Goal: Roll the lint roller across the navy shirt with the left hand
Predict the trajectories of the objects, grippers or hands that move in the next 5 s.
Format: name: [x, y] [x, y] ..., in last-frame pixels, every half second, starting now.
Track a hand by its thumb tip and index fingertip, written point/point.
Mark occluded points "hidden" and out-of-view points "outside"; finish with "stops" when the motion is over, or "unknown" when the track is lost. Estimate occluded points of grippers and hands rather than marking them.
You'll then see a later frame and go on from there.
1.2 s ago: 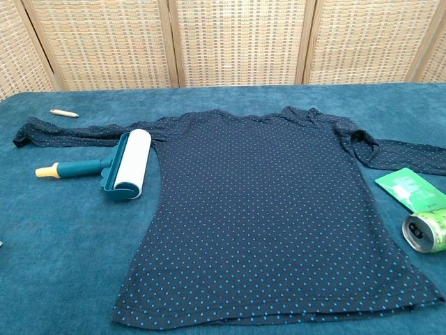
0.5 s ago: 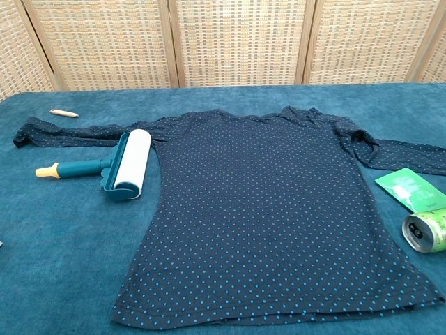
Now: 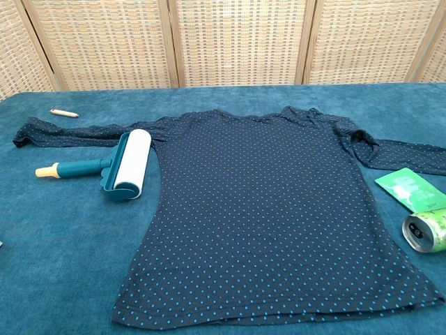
teal lint roller: [110, 166] [110, 166] [110, 166] [110, 166] [110, 166] [110, 166] [111, 167] [112, 153] [118, 142] [140, 147] [173, 154]
left robot hand: outside outside [5, 160]/[14, 130] [31, 165]/[37, 144] [53, 170]/[57, 155] [62, 175]/[66, 159] [71, 180]/[74, 163] [71, 164]/[76, 148] [74, 147]/[80, 131] [97, 150]/[103, 134] [131, 159]/[138, 142]

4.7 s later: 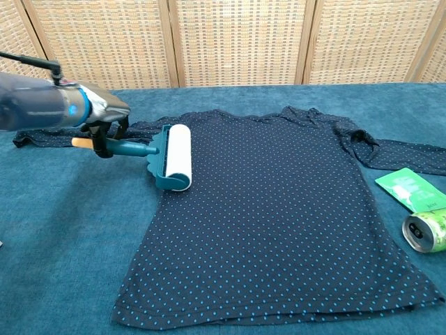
teal lint roller: [152, 153] [189, 155] [234, 157] [193, 158] [139, 157] [177, 157] [214, 157] [217, 161] [169, 160] [131, 159] [108, 160]
left robot hand: [111, 156]/[116, 140] [147, 160]/[154, 143] [192, 162]/[197, 144] [151, 163]/[157, 146] [98, 162]/[104, 145] [136, 163]/[141, 146] [172, 166]/[177, 148] [175, 171]/[180, 152] [128, 166]/[134, 149] [88, 164]/[94, 148] [66, 161]/[80, 130]

